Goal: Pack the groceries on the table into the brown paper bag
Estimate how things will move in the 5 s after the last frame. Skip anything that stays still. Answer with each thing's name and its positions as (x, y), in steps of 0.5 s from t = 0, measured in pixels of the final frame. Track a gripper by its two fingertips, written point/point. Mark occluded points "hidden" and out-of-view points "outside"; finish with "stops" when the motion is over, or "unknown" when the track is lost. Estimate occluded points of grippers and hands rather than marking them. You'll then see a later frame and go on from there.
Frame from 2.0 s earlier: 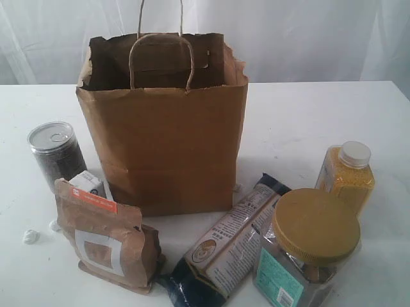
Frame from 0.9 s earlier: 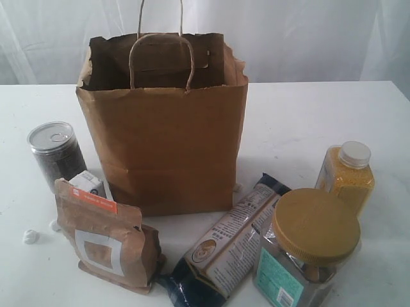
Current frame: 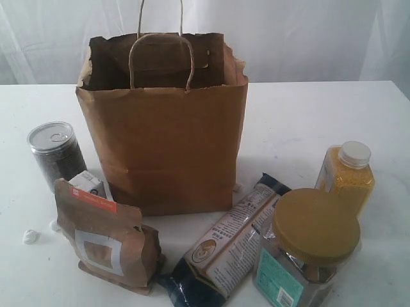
small white candy: (30, 237) (30, 237) (30, 237) hidden hidden hidden hidden (49, 100) hidden hidden hidden
robot's left gripper: outside outside (9, 160)/(38, 166) (30, 185)/(55, 197) (37, 176)/(58, 188) (45, 182)/(52, 185) (59, 158)/(65, 161) outside outside outside outside

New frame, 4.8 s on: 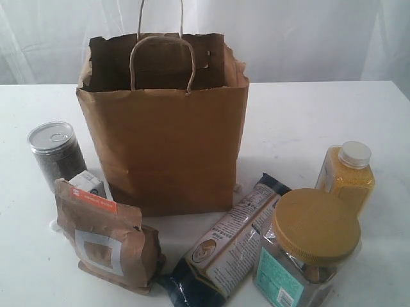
small white candy: (56, 226) (56, 226) (56, 226) (56, 226) (56, 226) (56, 226) (56, 224) (45, 196) (32, 124) hidden (132, 29)
robot's left gripper: outside outside (23, 154)/(47, 157) (36, 170)/(60, 168) (40, 192)/(64, 189) (44, 186)/(66, 188) (54, 196)/(67, 198) (56, 185)/(60, 186) (19, 81)/(24, 81) outside outside

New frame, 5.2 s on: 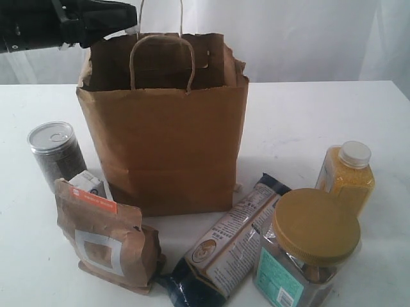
small white candy: hidden hidden hidden hidden hidden hidden hidden hidden (67, 139) (102, 94) (137, 49)
robot's left gripper: outside outside outside outside (35, 163)/(41, 166) (55, 178)/(70, 197) (63, 191)/(78, 207) (62, 175)/(67, 179) outside/(3, 43) outside outside/(149, 1)

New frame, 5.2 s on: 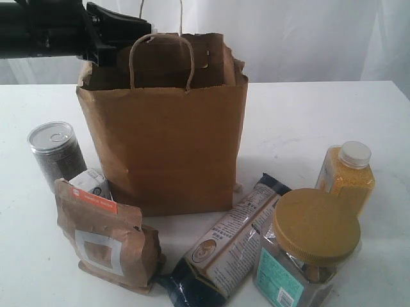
small white candy: (151, 31) (154, 79) hidden hidden hidden hidden hidden hidden hidden hidden hidden
robot's left gripper: (146, 6)/(150, 8) (140, 4)/(156, 11) outside outside outside outside outside outside outside outside outside
robot's right gripper: outside outside outside outside outside outside outside outside outside outside (400, 89)/(400, 89)

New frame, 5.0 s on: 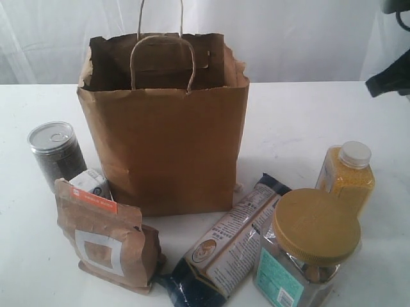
bottle of yellow grains: (344, 184) (344, 184) (344, 184) (345, 184) (346, 179) (348, 166) (350, 154) (369, 51) hidden hidden (150, 63)
robot's right gripper: (400, 89)/(400, 89) (340, 104)/(384, 101) (327, 139)/(369, 141) (321, 161)/(362, 164) (324, 162)/(359, 164) (324, 164)/(360, 166) (338, 133)/(375, 132) (357, 9)/(398, 10) outside outside outside

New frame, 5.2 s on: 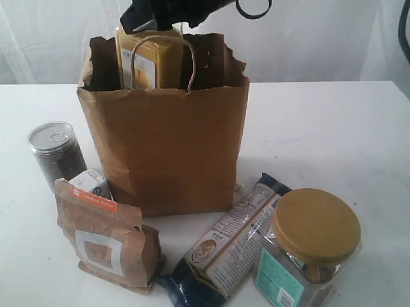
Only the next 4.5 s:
bottle of yellow grains: (150, 63) (152, 80) hidden hidden hidden hidden hidden hidden hidden hidden
brown paper bag with handles: (163, 124) (163, 124) (178, 124) (185, 120) (184, 116) stops
robot's right gripper: (122, 24)/(149, 19) (126, 41)/(147, 37) (123, 44)/(149, 39) (122, 42)/(149, 37) (144, 19)/(162, 15) outside (389, 34)/(390, 34) outside outside outside

